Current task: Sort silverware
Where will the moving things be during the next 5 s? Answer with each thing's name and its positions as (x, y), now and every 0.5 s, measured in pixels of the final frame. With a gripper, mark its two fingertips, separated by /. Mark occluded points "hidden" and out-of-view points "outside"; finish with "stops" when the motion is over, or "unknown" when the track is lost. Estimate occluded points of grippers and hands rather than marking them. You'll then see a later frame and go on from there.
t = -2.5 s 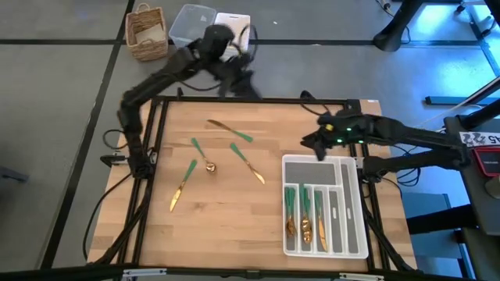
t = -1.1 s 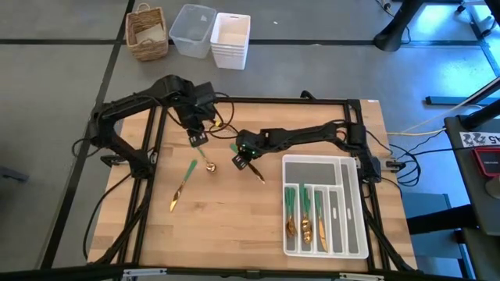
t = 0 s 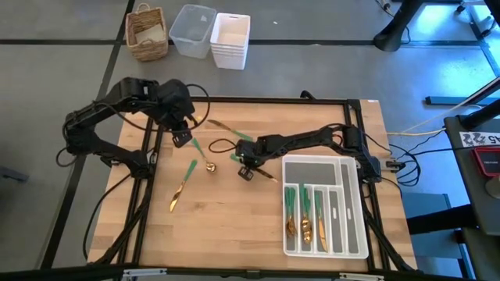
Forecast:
robot's left gripper: (189, 132)/(189, 132) (191, 133)/(191, 133) (191, 134)/(191, 134) (191, 134)/(191, 134) (178, 131)/(178, 131) (205, 154)/(205, 154) (214, 161)/(214, 161) stops

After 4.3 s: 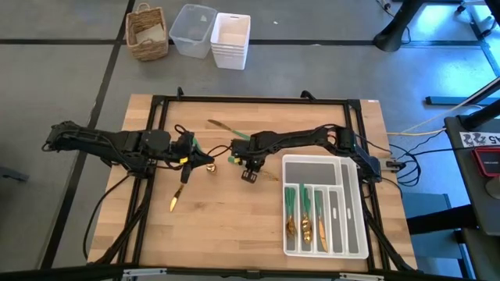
green-handled gold knife: (253, 169) (253, 169) (253, 169) (253, 171) (253, 175) (253, 180) (254, 182) stops
robot's left gripper: (214, 160)/(214, 160) (214, 160)/(214, 160) (214, 160)/(214, 160) (214, 160)/(214, 160) (214, 160)/(214, 160) (222, 178)/(222, 178) (238, 187)/(238, 190) (243, 180)/(243, 185) (243, 179)/(243, 184) (239, 184)/(239, 186) (239, 186)/(239, 189)
robot's right gripper: (252, 168)/(253, 167) (252, 167)/(252, 166) (246, 167)/(248, 163) (249, 169)/(249, 168) (249, 175)/(250, 175) (250, 180)/(250, 180) (250, 183)/(250, 183) (250, 184)/(250, 184) (249, 185)/(249, 185) (249, 184)/(250, 183) (250, 180)/(251, 177)

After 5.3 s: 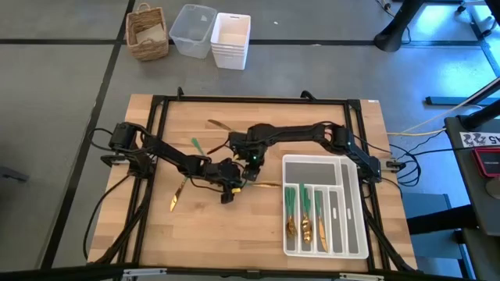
green-handled gold knife: (255, 184) (255, 184) (255, 184) (255, 184) (255, 184) (255, 185) (254, 184) (252, 183) (254, 175) (258, 162) (264, 162)
robot's left gripper: (240, 185)/(240, 191) (250, 182)/(250, 188) (251, 181)/(251, 187) (253, 176)/(253, 182) (252, 183)/(252, 189) (249, 181)/(249, 187) (246, 183)/(247, 185) (249, 183)/(249, 185) (249, 176)/(250, 177) (253, 164)/(254, 165) (262, 165)/(263, 165)
robot's right gripper: (252, 174)/(254, 171) (256, 158)/(257, 154) (269, 139)/(270, 134) (306, 107)/(309, 102) (331, 90)/(335, 85) (322, 89)/(325, 84) (335, 97)/(337, 91) (329, 110)/(330, 104) (298, 150)/(298, 146) (287, 152)/(287, 147) (285, 154)/(284, 148)

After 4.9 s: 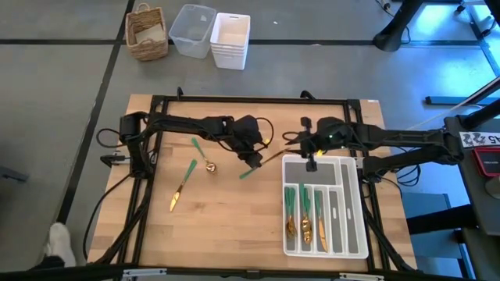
green-handled gold knife: (263, 162) (267, 162) (268, 164) (271, 166) (279, 166) (288, 167) (300, 172) (316, 184) (310, 206) (323, 218) (322, 213)
robot's left gripper: (260, 165)/(260, 165) (266, 164)/(266, 164) (266, 164)/(267, 164) (267, 166)/(267, 166) (267, 165)/(268, 166) (268, 161)/(269, 163) (267, 153)/(267, 155) (267, 155)/(267, 158) (267, 155)/(268, 157) (270, 158)/(272, 160) (271, 167)/(274, 171)
robot's right gripper: (287, 151)/(286, 145) (281, 160)/(279, 155) (278, 159)/(277, 154) (278, 158)/(277, 154) (280, 160)/(279, 160) (288, 167)/(288, 166) (314, 179)/(314, 179) (326, 200)/(326, 200) (316, 222)/(316, 222) (334, 233)/(334, 233) (329, 225)/(329, 225)

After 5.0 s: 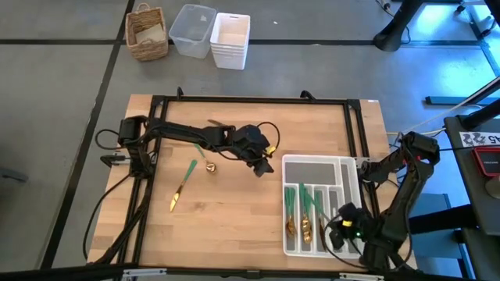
robot's left gripper: (271, 167)/(274, 171) (272, 168)/(273, 172) (272, 168)/(273, 172) (272, 168)/(273, 172) (270, 166)/(272, 170) (268, 152)/(269, 155) (240, 141)/(242, 144) (208, 160)/(210, 164) (210, 172)/(211, 177) (211, 143)/(215, 146) (216, 151)/(220, 149)
robot's right gripper: (329, 225)/(329, 225) (324, 220)/(324, 220) (332, 229)/(332, 229) (322, 226)/(324, 225) (318, 231)/(320, 230) (319, 206)/(321, 206) (311, 183)/(313, 182) (303, 160)/(304, 159) (304, 156)/(305, 155) (307, 154)/(307, 152) (295, 140)/(295, 138)

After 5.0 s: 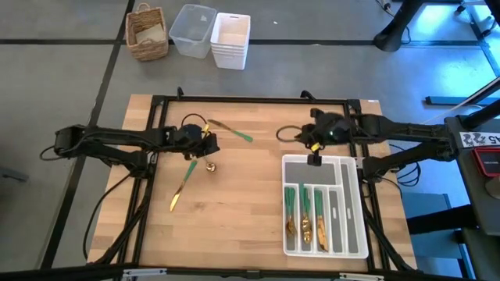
green-handled gold spoon: (204, 156) (204, 156) (204, 156) (204, 156) (204, 156) (204, 156) (204, 156) (204, 155) (217, 149) (244, 149) (280, 182)
robot's left gripper: (216, 151)/(220, 149) (225, 143)/(229, 140) (222, 153)/(226, 150) (209, 161)/(213, 157) (202, 159)/(206, 155) (205, 159)/(209, 155) (205, 159)/(210, 155) (205, 158)/(205, 158) (220, 152)/(220, 151) (245, 150)/(245, 150) (280, 180)/(280, 180)
robot's right gripper: (295, 140)/(295, 138) (292, 125)/(292, 123) (296, 119)/(296, 117) (296, 124)/(296, 122) (290, 128)/(290, 126) (290, 128)/(290, 126) (290, 128)/(290, 126) (290, 128)/(290, 126) (290, 130)/(290, 129) (292, 134)/(292, 132) (306, 122)/(307, 120)

